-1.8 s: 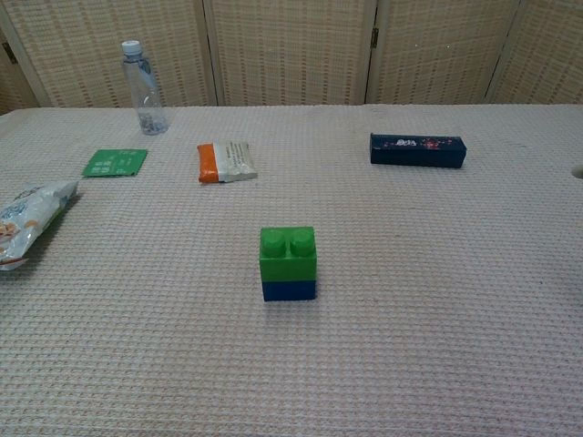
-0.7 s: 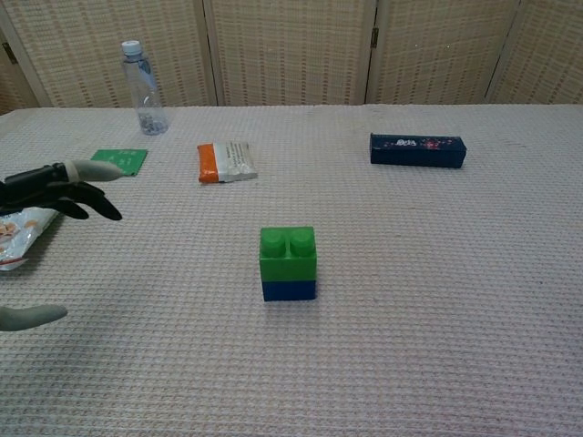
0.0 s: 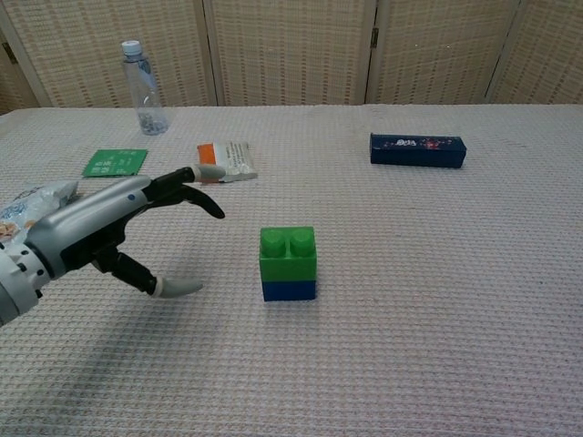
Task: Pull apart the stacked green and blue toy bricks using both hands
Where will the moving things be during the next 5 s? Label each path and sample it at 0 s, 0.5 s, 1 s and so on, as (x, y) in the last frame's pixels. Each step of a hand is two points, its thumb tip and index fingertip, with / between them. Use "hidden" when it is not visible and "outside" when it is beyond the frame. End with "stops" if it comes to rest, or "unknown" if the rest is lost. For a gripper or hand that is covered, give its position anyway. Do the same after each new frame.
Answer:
green toy brick: (288, 255) (288, 255) (288, 255) (290, 259) (293, 258) (282, 241) (270, 221) (242, 184) (216, 159) (216, 157) (223, 161)
blue toy brick: (289, 277) (289, 277) (289, 277) (291, 282) (294, 281) (287, 265) (278, 246) (257, 215) (237, 196) (237, 193) (244, 197)
left robot hand: (202, 285)/(225, 173) (237, 278)/(252, 176) (259, 285)/(273, 188) (272, 287)/(286, 211) (278, 285)/(290, 229) (271, 269)/(278, 217) (260, 251)/(264, 198) (230, 219)/(236, 157) (203, 198)/(209, 129) (203, 196)/(209, 126) (210, 200)/(217, 129)
right robot hand: outside outside outside outside outside outside outside (574, 276)/(510, 159) (459, 261)/(414, 165) (372, 249)/(336, 170) (309, 237)/(280, 170)

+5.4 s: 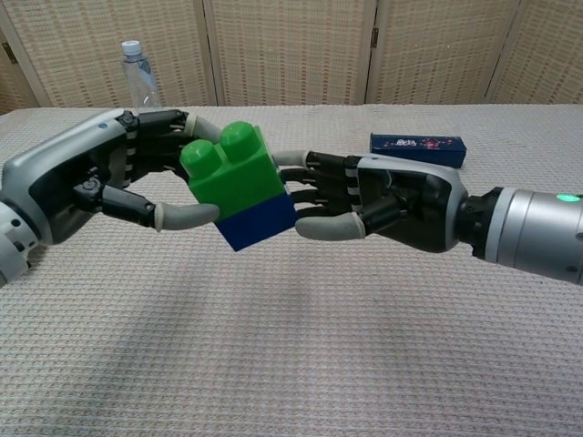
green toy brick: (233, 173) (247, 177) (244, 177) (252, 148) (250, 98) (223, 91) (191, 187) (189, 239) (196, 254) (203, 263) (200, 266)
blue toy brick: (252, 209) (261, 216) (258, 213) (277, 203) (308, 195) (346, 195) (443, 188) (501, 204) (489, 224) (465, 241) (466, 239)
left robot hand: (219, 212)/(227, 140) (230, 214)/(240, 144) (229, 213)/(239, 143) (231, 185)/(238, 113) (230, 137)/(224, 64) (204, 126)/(206, 60) (173, 213)/(184, 155) (171, 261)/(182, 211) (178, 276)/(190, 224) (184, 283)/(199, 227) (154, 261)/(180, 178)
right robot hand: (295, 226)/(269, 159) (284, 236)/(266, 175) (277, 231)/(262, 173) (278, 237)/(277, 176) (288, 241)/(298, 179) (332, 238)/(338, 174) (439, 221)/(433, 168) (503, 232)/(488, 185) (519, 245)/(491, 194) (527, 254)/(487, 197) (547, 225)/(501, 156)

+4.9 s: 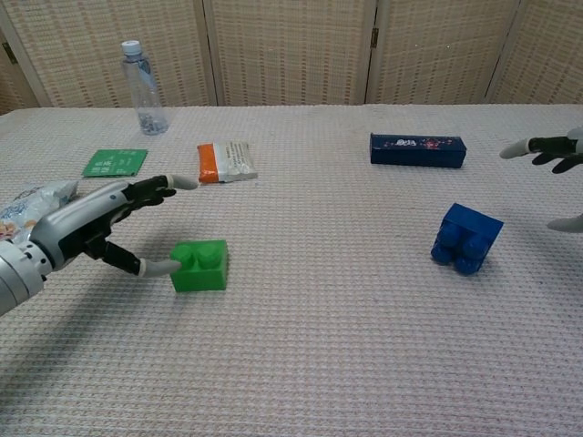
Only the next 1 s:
left robot hand: (181, 265)/(198, 186) (46, 247)/(108, 149) outside

